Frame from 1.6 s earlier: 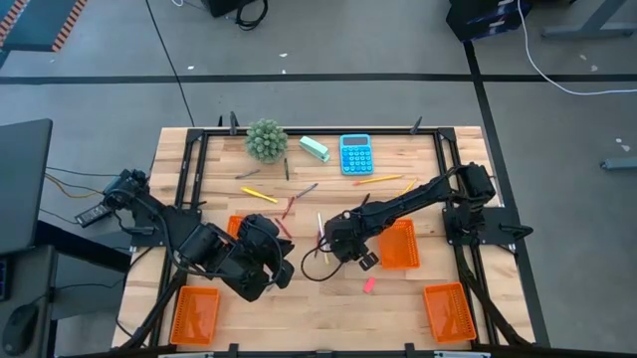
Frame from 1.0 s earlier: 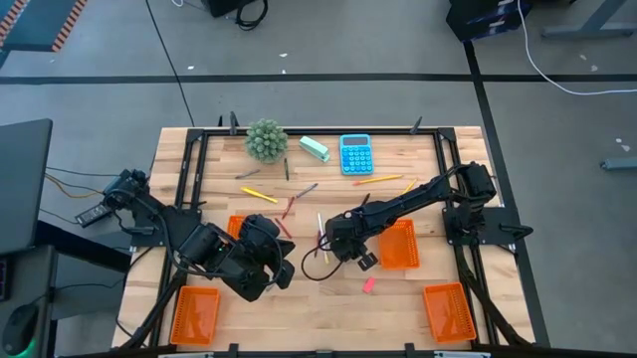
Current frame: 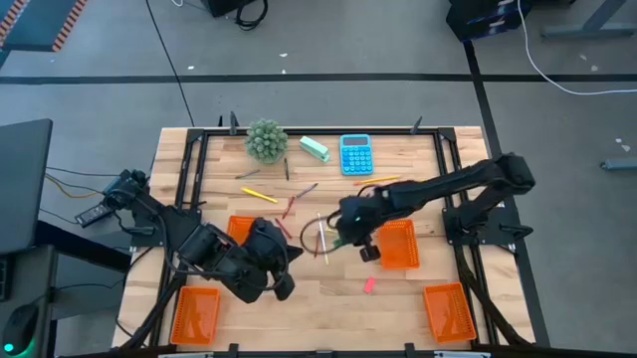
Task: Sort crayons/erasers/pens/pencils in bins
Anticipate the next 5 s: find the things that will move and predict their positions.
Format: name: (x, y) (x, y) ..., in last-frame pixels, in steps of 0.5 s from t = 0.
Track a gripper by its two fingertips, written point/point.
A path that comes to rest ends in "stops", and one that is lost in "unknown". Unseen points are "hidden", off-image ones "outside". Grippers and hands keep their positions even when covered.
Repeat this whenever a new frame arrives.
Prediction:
green eraser: (338, 242) (344, 238) (350, 234) (356, 231) (356, 231) (355, 232) (339, 236) hidden hidden hidden hidden
robot's left gripper: (303, 250)/(303, 251) (318, 233)/(320, 241) (341, 216)/(341, 241) (359, 224)/(358, 244) (361, 226)/(362, 238) (360, 231)/(360, 233) (343, 234)/(343, 235) (284, 270)/(284, 272) (234, 298)/(235, 300) (209, 307)/(210, 309) (205, 313)/(205, 315)
robot's right gripper: (344, 244)/(342, 238) (356, 238)/(354, 234) (361, 237)/(359, 234) (362, 236)/(361, 233) (363, 236)/(361, 233) (362, 235)/(361, 233) (364, 233)/(364, 229) (364, 232)/(363, 226) (354, 217)/(354, 210) (357, 224)/(357, 218) (370, 243)/(368, 236)

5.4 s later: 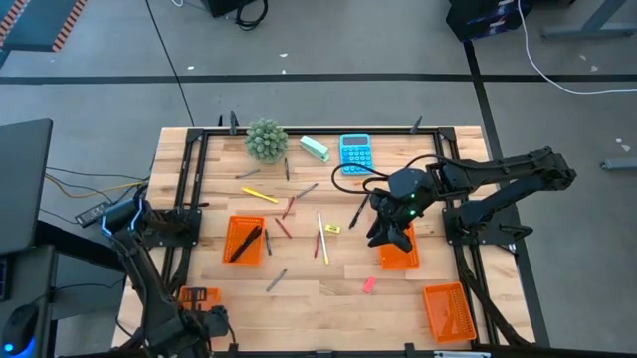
robot's left gripper: (197, 330)/(197, 332) (194, 320)/(193, 322) (200, 319)/(200, 320) (203, 319)/(201, 323) (199, 309)/(196, 323) (208, 299)/(208, 315) (279, 253)/(280, 266) (327, 216)/(329, 228) (341, 206)/(340, 217) (333, 216)/(329, 226) (342, 218)/(340, 228)
robot's right gripper: (369, 247)/(368, 239) (368, 247)/(368, 240) (367, 249)/(369, 242) (365, 246)/(368, 239) (362, 238)/(365, 230) (361, 233)/(363, 224) (388, 229)/(389, 218) (402, 212)/(404, 202) (399, 189)/(406, 183) (397, 192)/(404, 187) (406, 202)/(412, 195)

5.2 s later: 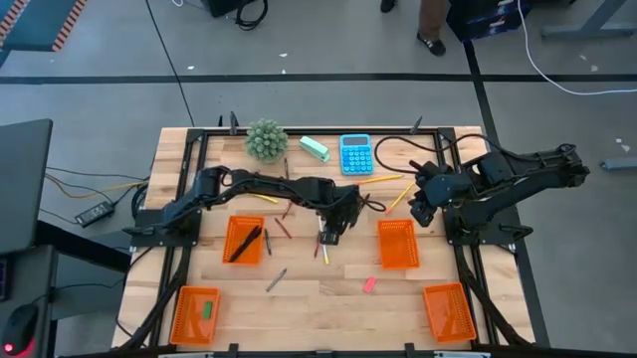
yellow eraser: hidden hidden hidden hidden hidden hidden hidden (380, 183) hidden hidden (268, 284)
gray-blue crayon: (276, 279) (276, 279) (276, 279) (276, 279) (276, 279) (276, 279) (276, 279) (276, 279) (276, 279) (276, 279) (301, 280)
robot's left gripper: (343, 220)/(342, 230) (337, 224)/(336, 233) (336, 225)/(334, 234) (335, 230)/(334, 235) (338, 227)/(337, 232) (364, 206)/(365, 211) (385, 190)/(386, 196) (365, 192)/(366, 196) (308, 225)/(308, 229) (257, 252)/(257, 255) (220, 272)/(220, 273)
robot's right gripper: (409, 203)/(415, 196) (411, 203)/(416, 195) (410, 201)/(416, 195) (408, 194)/(415, 189) (408, 196)/(414, 190) (432, 200)/(439, 195) (413, 190)/(416, 188) (416, 200)/(418, 196) stops

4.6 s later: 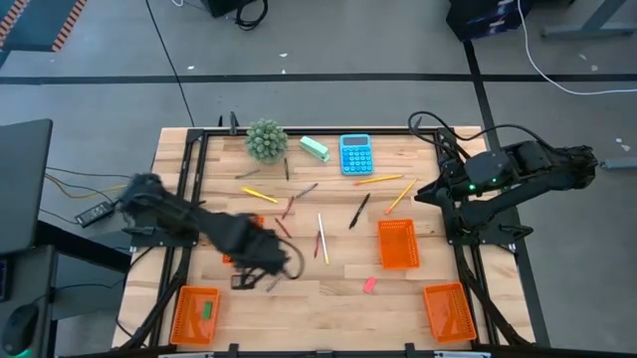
gray-blue crayon: (276, 279) (305, 280) (323, 275) (334, 271) stops
robot's left gripper: (249, 254)/(249, 257) (221, 276)/(221, 277) (272, 272)/(271, 278) (277, 281)/(275, 293) (264, 283)/(263, 292) (267, 282)/(266, 290) (265, 277)/(263, 290) (270, 280)/(268, 292) (272, 284)/(270, 291) (268, 281)/(267, 288) (265, 281)/(264, 288)
robot's right gripper: (414, 199)/(417, 193) (412, 200)/(415, 195) (402, 202)/(407, 196) (401, 207)/(406, 202) (401, 207)/(406, 201) (401, 206)/(405, 201) (400, 204)/(405, 198) stops

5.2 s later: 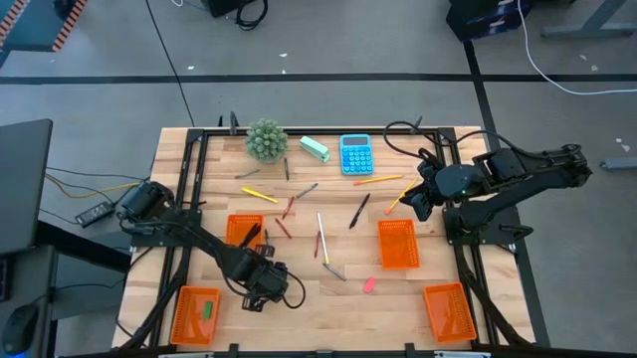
robot's left gripper: (268, 276)/(265, 288) (268, 277)/(266, 290) (268, 281)/(266, 289) (267, 283)/(266, 290) (257, 283)/(256, 290) (230, 300)/(229, 307) (198, 314)/(199, 321) (193, 317)/(197, 322) (198, 312)/(202, 317) (194, 312)/(201, 322) (196, 321)/(204, 333)
robot's right gripper: (400, 201)/(405, 195) (400, 201)/(405, 195) (400, 201)/(405, 195) (400, 201)/(405, 195) (400, 198)/(405, 192) (399, 193)/(404, 186) (399, 184)/(405, 177) (400, 178)/(406, 172) stops

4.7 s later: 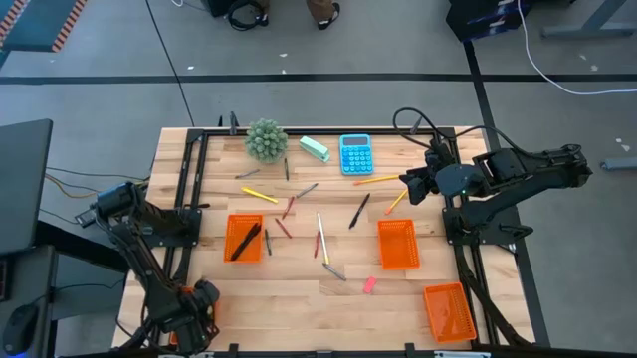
robot's left gripper: (188, 314)/(197, 326) (213, 309)/(220, 319) (274, 252)/(281, 259) (284, 188)/(291, 195) (285, 198)/(291, 205) (283, 201)/(290, 210) (285, 200)/(295, 208) (285, 203)/(293, 209) (285, 206)/(291, 211) stops

